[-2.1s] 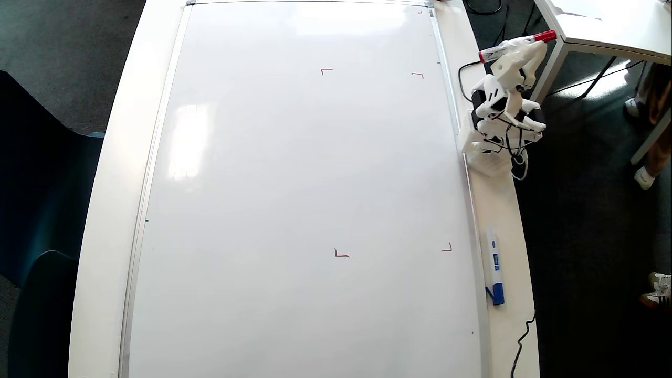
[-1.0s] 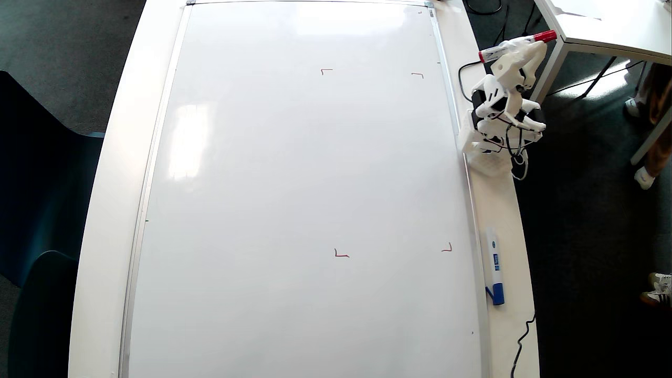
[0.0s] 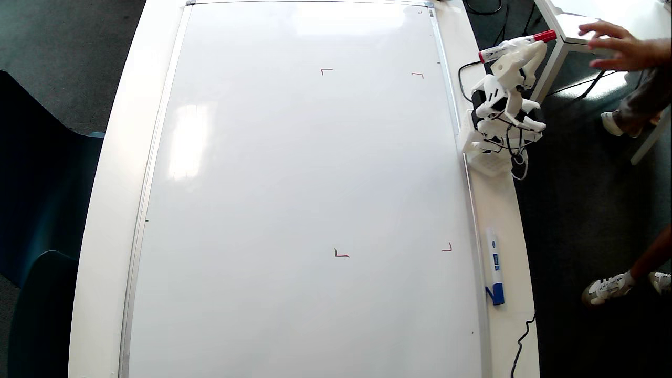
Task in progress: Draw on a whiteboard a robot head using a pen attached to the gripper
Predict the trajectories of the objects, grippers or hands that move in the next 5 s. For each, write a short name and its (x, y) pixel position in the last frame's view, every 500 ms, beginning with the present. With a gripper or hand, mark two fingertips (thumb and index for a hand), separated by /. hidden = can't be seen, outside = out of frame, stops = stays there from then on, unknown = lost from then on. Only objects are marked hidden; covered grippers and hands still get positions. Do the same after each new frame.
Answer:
red whiteboard marker: (512, 47) (509, 46) (479, 53) (429, 84) (413, 121) (405, 142) (391, 155) (388, 161) (392, 159) (406, 155) (422, 151)
red marker cap: (545, 37) hidden hidden hidden hidden hidden hidden (646, 4) (646, 2) hidden hidden
human hand: (590, 64)/(588, 43) outside outside outside outside outside (652, 9)/(646, 3) stops
gripper: (543, 43)/(543, 42) (543, 43)/(543, 43) (502, 28)/(502, 28) (407, 79)/(407, 79) (392, 136)/(392, 136) (373, 157)/(373, 157) (364, 177)/(364, 177) (363, 183)/(363, 183) (364, 183)/(364, 183) (379, 178)/(379, 178) (398, 172)/(398, 172)

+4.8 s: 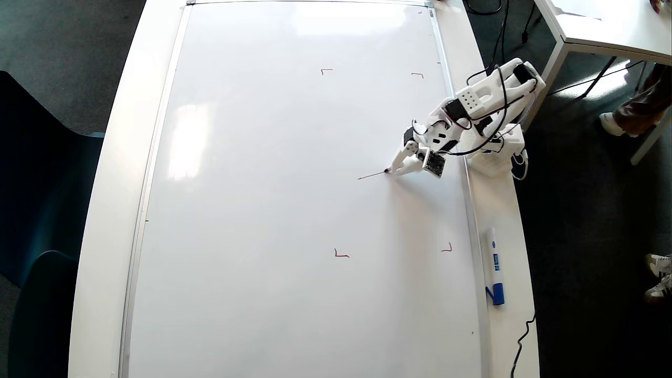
red whiteboard marker: (417, 152) (429, 149) (434, 147) (435, 146) (435, 144) (435, 142) (435, 143) (435, 141) (433, 127) (433, 115) (429, 110)
gripper: (390, 174)/(390, 174) (405, 169)/(405, 169) (412, 168)/(412, 168) (412, 166)/(412, 166) (411, 156)/(411, 156) (411, 161)/(411, 161) (413, 163)/(413, 163) (413, 163)/(413, 163) (408, 147)/(408, 147) (409, 127)/(409, 127) (405, 121)/(405, 121)

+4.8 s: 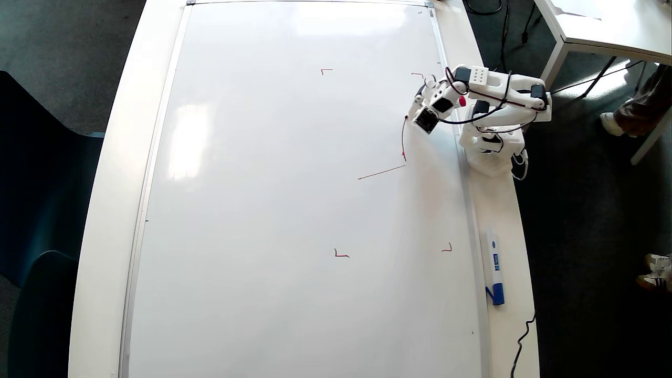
red whiteboard marker: (435, 109) (420, 111) (401, 112) (391, 112) (387, 112) (387, 118) (387, 130) (388, 144) (388, 158) stops
gripper: (409, 123)/(409, 123) (396, 121)/(396, 121) (372, 124)/(372, 124) (359, 124)/(359, 124) (359, 124)/(359, 124) (358, 132)/(358, 132) (358, 149)/(358, 149) (361, 173)/(361, 173) (363, 181)/(363, 181) stops

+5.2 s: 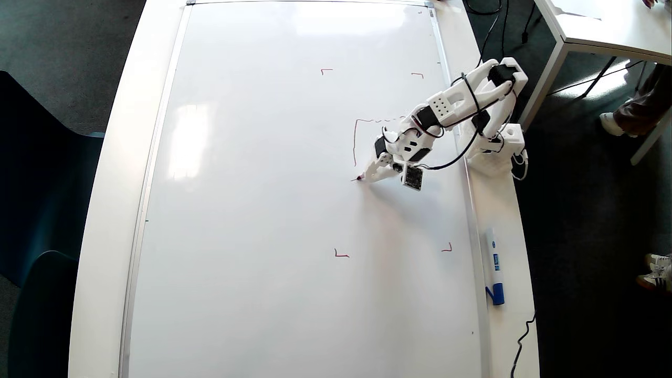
red whiteboard marker: (390, 161) (394, 154) (394, 152) (391, 152) (392, 152) (399, 152) (401, 148) (402, 145) (401, 142) (396, 142) (394, 143)
gripper: (364, 182)/(364, 182) (368, 175)/(368, 175) (368, 172)/(368, 172) (365, 173)/(365, 173) (369, 175)/(369, 175) (376, 174)/(376, 174) (382, 173)/(382, 173) (379, 164)/(379, 164) (378, 161)/(378, 161) (371, 162)/(371, 162) (369, 163)/(369, 163)

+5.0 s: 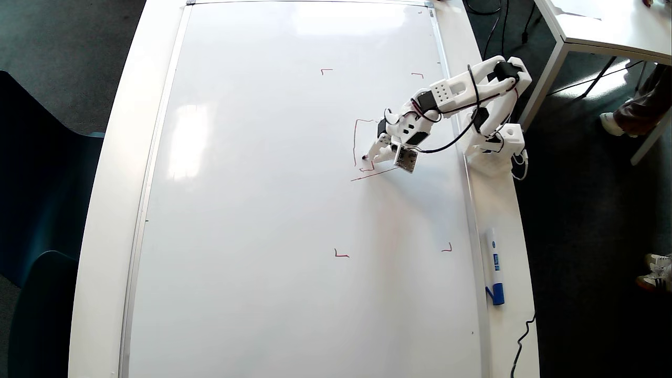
red whiteboard marker: (394, 143) (396, 150) (393, 147) (395, 138) (396, 132) (403, 132) (406, 125) (406, 120) (396, 120) (395, 126) (394, 134)
gripper: (369, 163)/(369, 163) (371, 171)/(371, 171) (366, 166)/(366, 166) (368, 149)/(368, 149) (369, 149)/(369, 149) (378, 149)/(378, 149) (377, 143)/(377, 143) (376, 132)/(376, 132) (367, 133)/(367, 133) (366, 141)/(366, 141) (365, 151)/(365, 151)

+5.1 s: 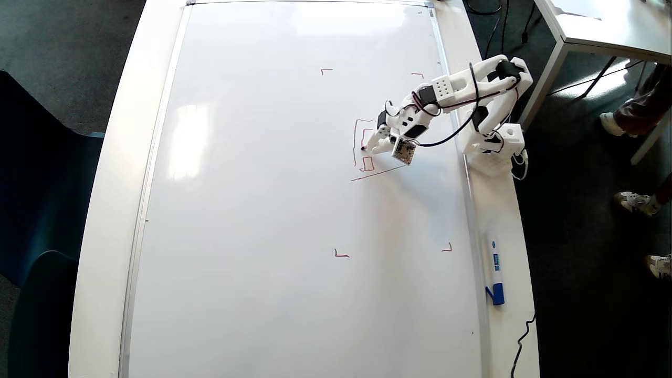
red whiteboard marker: (394, 135) (409, 134) (412, 136) (412, 138) (411, 139) (411, 131) (417, 130) (423, 134) (418, 137) (413, 139) (412, 140)
gripper: (366, 152)/(366, 152) (379, 150)/(379, 150) (387, 159)/(387, 159) (386, 163)/(386, 163) (386, 156)/(386, 156) (384, 149)/(384, 149) (392, 149)/(392, 149) (399, 155)/(399, 155) (392, 157)/(392, 157) (386, 158)/(386, 158) (382, 155)/(382, 155)

